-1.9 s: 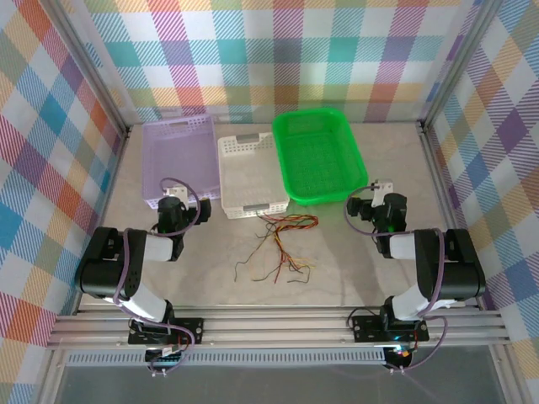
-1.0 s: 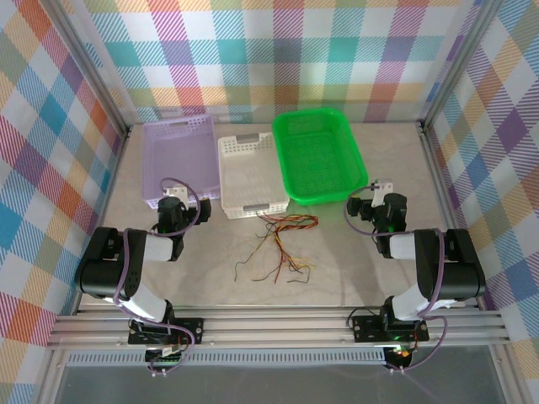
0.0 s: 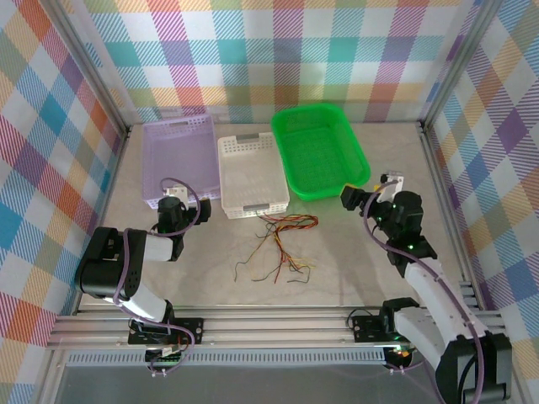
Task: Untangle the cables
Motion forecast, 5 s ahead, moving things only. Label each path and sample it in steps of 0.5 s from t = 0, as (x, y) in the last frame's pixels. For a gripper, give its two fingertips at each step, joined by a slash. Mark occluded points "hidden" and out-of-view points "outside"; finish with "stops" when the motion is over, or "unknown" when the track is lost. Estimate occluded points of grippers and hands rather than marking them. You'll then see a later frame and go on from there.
multicolored wire bundle: (283, 242) (283, 242) (283, 242) (283, 242) (280, 242) (273, 242) (268, 242) (266, 241) (267, 237) (262, 233) (259, 231)
red wire: (286, 235) (286, 235) (286, 235) (286, 235) (283, 236) (276, 237) (271, 237) (269, 237) (268, 235) (263, 229) (260, 228)
robot's left gripper: (175, 201)/(203, 200) (175, 201)/(203, 200) (175, 201)/(203, 200) (175, 201)/(203, 200) (175, 201)/(203, 200) (175, 201)/(203, 200) (176, 201)/(203, 200) (171, 193)/(200, 192) (161, 191)/(188, 179) (210, 211)/(226, 200) (234, 222)/(248, 216)
robot's right gripper: (347, 185)/(374, 187) (331, 206)/(351, 216) (312, 234)/(334, 236) (308, 222)/(326, 221) (304, 223)/(312, 221) (301, 223)/(302, 223) (301, 225)/(301, 225) (302, 228)/(302, 228) (302, 227)/(302, 227) (298, 222)/(298, 222) (291, 219)/(291, 218)

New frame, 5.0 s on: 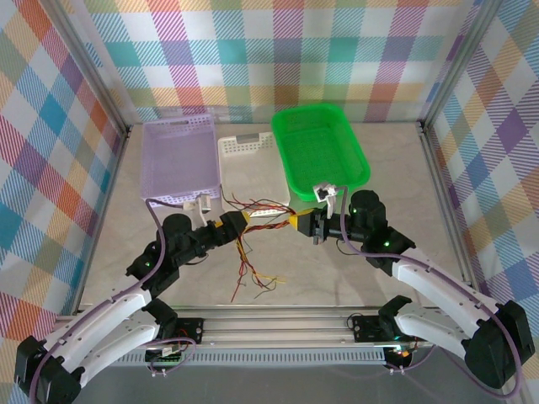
multicolored wire bundle: (259, 231) (259, 231) (258, 231) (256, 234) (255, 238) (255, 242) (254, 245) (260, 239) (269, 229) (277, 229) (280, 239)
red wire: (260, 228) (260, 228) (259, 228) (257, 232) (256, 235) (256, 239) (255, 242) (260, 237) (269, 229) (277, 229) (280, 239)
robot's left gripper: (234, 222)/(248, 216) (247, 227)/(256, 224) (250, 227)/(252, 226) (249, 227)/(250, 227) (248, 234)/(249, 233) (248, 236)/(250, 235) (250, 237)/(252, 237) (249, 238)/(255, 237) (247, 239)/(256, 238) (253, 240)/(253, 240) (252, 252)/(253, 252)
robot's right gripper: (291, 218)/(291, 218) (290, 218)/(290, 218) (287, 218)/(287, 218) (285, 221)/(288, 220) (283, 224)/(291, 218) (276, 241)/(286, 232) (276, 235)/(282, 229) (283, 221)/(283, 221) (290, 215)/(290, 215) (295, 215)/(295, 215) (303, 226)/(303, 226)

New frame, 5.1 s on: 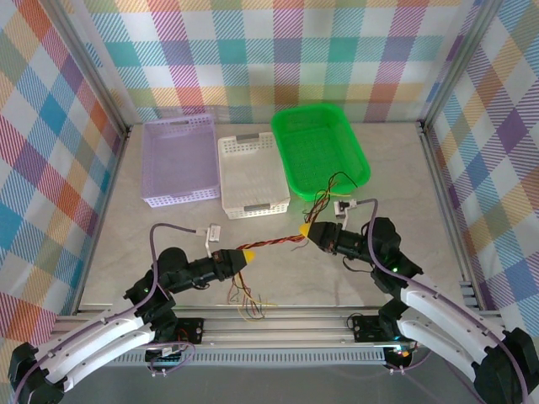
multicolored wire bundle: (280, 242) (299, 197) (288, 216) (287, 225) (292, 231) (290, 228) (284, 224) (285, 223) (279, 228) (271, 226) (270, 226)
red wire: (280, 242) (297, 197) (287, 217) (286, 225) (291, 231) (288, 230) (283, 226) (284, 224) (274, 227) (267, 225) (267, 225)
robot's left gripper: (251, 252)/(252, 252) (239, 223)/(253, 226) (251, 204)/(270, 210) (267, 217)/(282, 222) (275, 226)/(287, 231) (275, 227)/(288, 234) (275, 231)/(285, 238) (278, 238)/(280, 240) (268, 241)/(270, 242) (265, 235)/(266, 235) (269, 237)/(270, 238)
robot's right gripper: (303, 226)/(303, 226) (318, 189)/(318, 189) (306, 205)/(306, 205) (301, 208)/(301, 208) (300, 208)/(300, 208) (300, 208)/(300, 208) (299, 206)/(299, 206) (297, 205)/(297, 204) (299, 205)/(304, 202) (296, 217)/(299, 216) (280, 220)/(283, 217)

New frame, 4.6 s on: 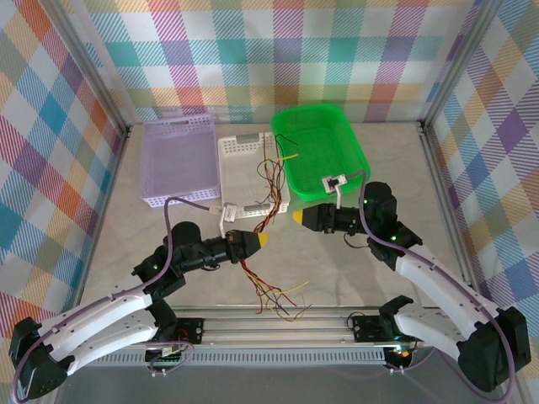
multicolored wire bundle: (269, 226) (270, 226) (271, 226) (270, 225) (269, 223) (268, 225) (268, 235) (264, 239) (259, 241) (254, 243) (256, 245)
red wire: (266, 225) (267, 225) (268, 226) (268, 226) (268, 226) (268, 228) (268, 236) (264, 238) (258, 238) stops
robot's left gripper: (266, 237)/(267, 237) (269, 237)/(270, 237) (272, 236)/(273, 237) (273, 237)/(274, 237) (271, 236)/(275, 238) (272, 230)/(282, 234) (280, 227)/(288, 231) (267, 231)/(277, 236) (270, 236)/(270, 236) (259, 235)/(259, 235) (264, 241)/(264, 241)
robot's right gripper: (294, 215)/(297, 214) (280, 220)/(282, 217) (276, 216)/(278, 214) (276, 213)/(278, 211) (280, 211)/(280, 211) (282, 217)/(282, 217) (282, 221)/(282, 221) (282, 221)/(282, 221) (282, 222)/(282, 222) (292, 220)/(292, 220) (281, 222)/(284, 219)

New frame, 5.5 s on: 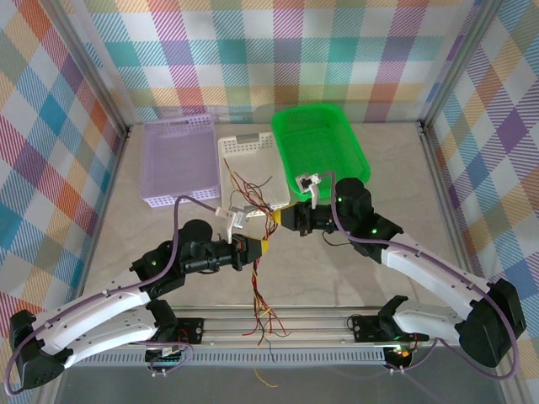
multicolored wire bundle: (260, 248) (274, 228) (284, 215) (279, 231) (275, 248) (275, 249) (275, 244) (272, 233) (269, 221) stops
red wire: (261, 244) (274, 226) (283, 214) (280, 229) (277, 244) (278, 245) (275, 240) (272, 229) (269, 218) stops
robot's left gripper: (266, 243)/(266, 243) (264, 239)/(267, 241) (256, 233)/(269, 239) (240, 210)/(261, 213) (236, 191)/(257, 186) (247, 190)/(264, 186) (256, 191)/(256, 191) (253, 174)/(253, 174) (271, 168)/(271, 168) (268, 167)/(268, 167) (269, 173)/(269, 173)
robot's right gripper: (274, 214)/(274, 214) (285, 209)/(285, 209) (288, 210)/(288, 210) (285, 221)/(285, 221) (283, 225)/(283, 225) (284, 224)/(284, 224) (285, 223)/(285, 223) (288, 217)/(296, 209) (293, 200)/(303, 196) (282, 199)/(290, 198) (275, 195)/(282, 197)

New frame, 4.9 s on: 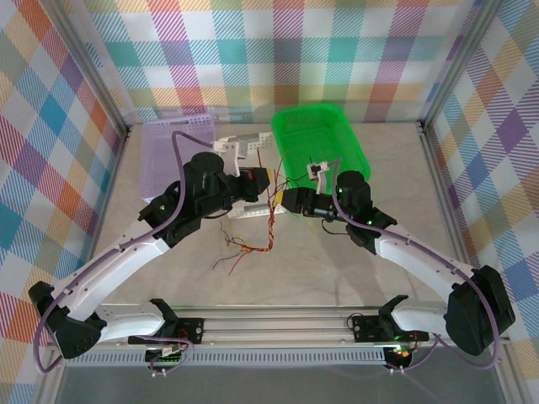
multicolored wire bundle: (268, 221) (264, 224) (276, 209) (318, 204) (344, 212) (366, 228) (366, 239) (362, 234) (359, 229) (357, 221) (351, 218)
red wire: (268, 219) (264, 222) (263, 214) (259, 211) (246, 216) (200, 226) (151, 234) (151, 211) (168, 161) (182, 150) (176, 155)
robot's left gripper: (269, 172)/(269, 172) (269, 174)/(269, 174) (259, 181)/(259, 181) (225, 196)/(225, 196) (191, 204)/(191, 204) (160, 207)/(160, 207) (111, 207)/(111, 207) (138, 167)/(138, 167) (161, 104)/(161, 104) (135, 79)/(135, 79) (145, 93)/(145, 93)
robot's right gripper: (277, 196)/(284, 198) (267, 202)/(273, 204) (283, 192)/(283, 192) (338, 192)/(338, 192) (374, 202)/(374, 202) (395, 213)/(395, 213) (400, 217)/(400, 217) (390, 208)/(390, 208) (384, 205)/(384, 205) (373, 198)/(373, 198) (363, 200)/(363, 200)

